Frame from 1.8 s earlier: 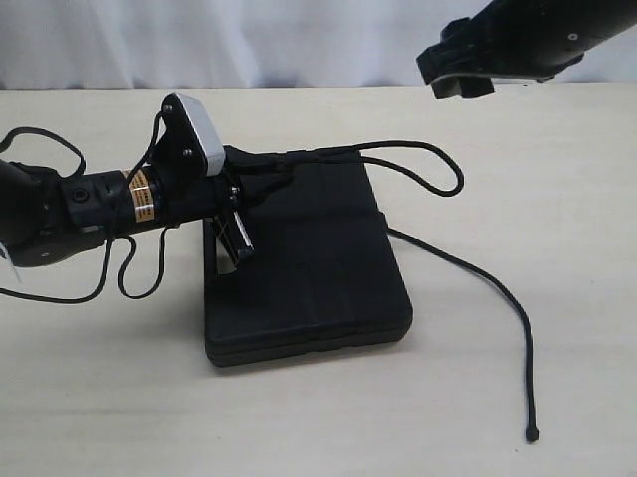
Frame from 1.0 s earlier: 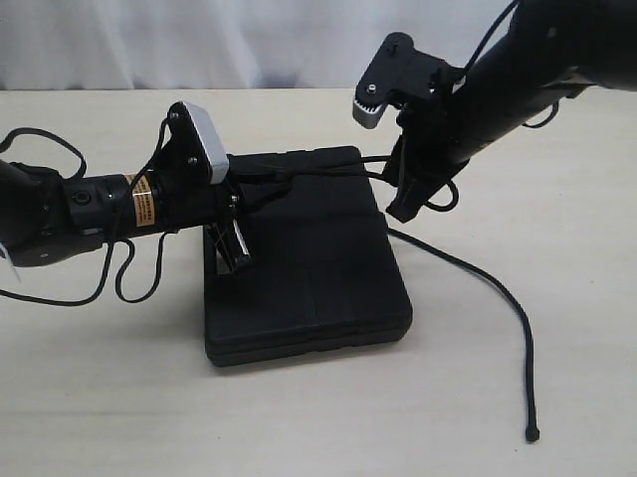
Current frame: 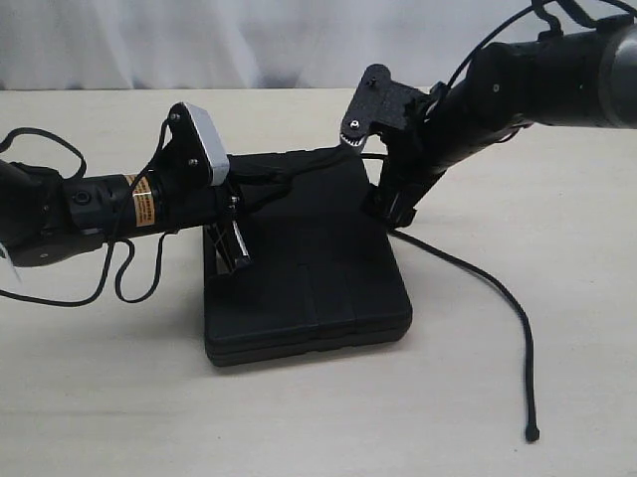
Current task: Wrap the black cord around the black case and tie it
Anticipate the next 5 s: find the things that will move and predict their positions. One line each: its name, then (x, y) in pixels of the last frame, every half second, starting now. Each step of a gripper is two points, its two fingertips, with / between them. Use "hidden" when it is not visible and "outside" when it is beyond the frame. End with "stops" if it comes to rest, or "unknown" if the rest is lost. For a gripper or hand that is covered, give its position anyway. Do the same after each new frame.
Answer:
black plastic case: (304, 256) (304, 256) (304, 256) (304, 256) (304, 256) (286, 257) (285, 258) (285, 258) (285, 258) (285, 258) (300, 259)
left gripper: (289, 174)/(292, 186) (289, 175)/(292, 187) (277, 185)/(279, 196) (283, 195)/(285, 205) (283, 195)/(285, 205) (286, 193)/(288, 203) (285, 193)/(287, 203) (285, 193)/(287, 203) (285, 194)/(287, 204) (288, 197)/(289, 207) (297, 219)/(296, 231)
right gripper: (367, 209)/(392, 228) (385, 156)/(400, 185) (391, 229)/(405, 236) (381, 240)/(389, 247) (386, 252)/(393, 261) (379, 244)/(391, 257) (381, 217)/(398, 241) (425, 231)/(445, 252) (481, 272)/(505, 283) (461, 292)/(487, 299) (479, 201)/(504, 229)

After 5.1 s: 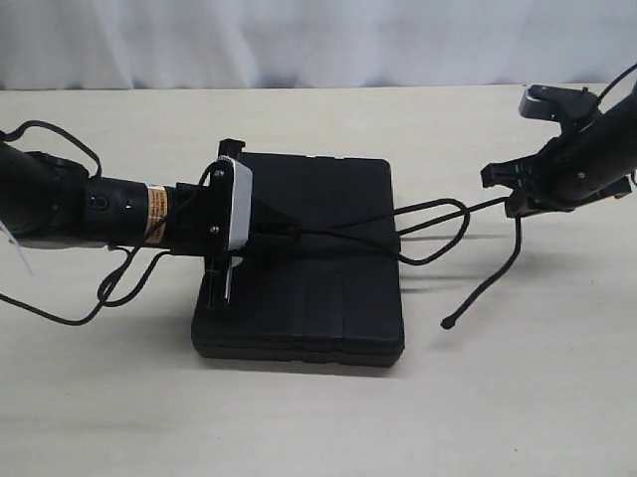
black plastic case: (304, 259) (309, 260) (315, 260) (320, 260) (320, 260) (320, 260) (320, 260) (320, 260) (320, 260) (320, 261) (322, 265)
black cord: (404, 233) (403, 232) (403, 232) (399, 231) (389, 230) (390, 238) (400, 243) (402, 241) (402, 241) (409, 232) (413, 223)
left gripper: (299, 225)/(298, 236) (298, 227)/(296, 239) (298, 230)/(295, 241) (298, 227)/(294, 239) (297, 210)/(295, 222) (296, 202)/(295, 214) (296, 202)/(295, 214) (295, 200)/(294, 212) (295, 200)/(294, 212) (291, 178)/(296, 198) (260, 127)/(288, 164)
right gripper: (485, 178)/(510, 211) (484, 169)/(502, 194) (483, 161)/(494, 177) (470, 160)/(477, 170) (426, 184)/(433, 194) (414, 194)/(422, 206) (469, 104)/(482, 149) (498, 243)/(507, 279) (459, 245)/(480, 263) (475, 226)/(489, 252) (480, 216)/(491, 238)

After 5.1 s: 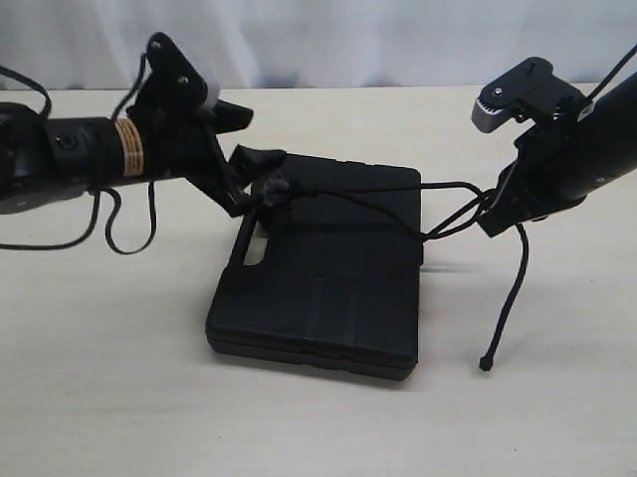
black plastic case: (322, 266) (322, 266) (319, 268) (316, 270) (284, 255) (242, 230) (244, 224) (244, 215) (243, 209) (236, 212) (258, 215)
black cord: (414, 222) (418, 233) (420, 231) (423, 229) (416, 214) (405, 192) (406, 188) (403, 184) (401, 181) (400, 185) (411, 194)
left gripper: (252, 115)/(286, 156) (191, 141)/(208, 165) (225, 164)/(233, 194) (258, 188)/(259, 224) (247, 193)/(239, 228) (200, 177)/(187, 206) (203, 172)/(186, 203) (203, 165)/(184, 201) (202, 159)/(182, 198) (198, 161)/(178, 197) (173, 118)/(161, 155)
right gripper: (481, 215)/(491, 235) (480, 214)/(490, 232) (482, 208)/(491, 224) (484, 202)/(492, 216) (515, 182)/(523, 196) (567, 159)/(572, 174) (571, 163)/(575, 177) (561, 166)/(565, 180) (554, 163)/(557, 177) (553, 163)/(557, 178) (572, 165)/(576, 179)

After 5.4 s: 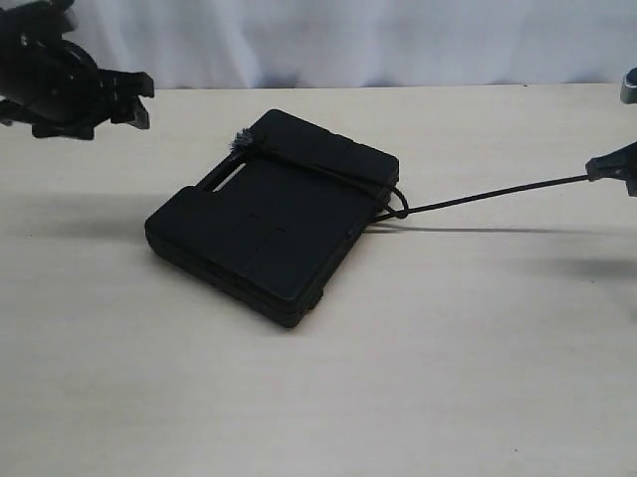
right gripper: (586, 166)/(590, 180) (601, 196)/(606, 209) (617, 226)/(621, 237) (632, 256)/(635, 266) (622, 356)/(635, 382) outside outside outside outside outside outside

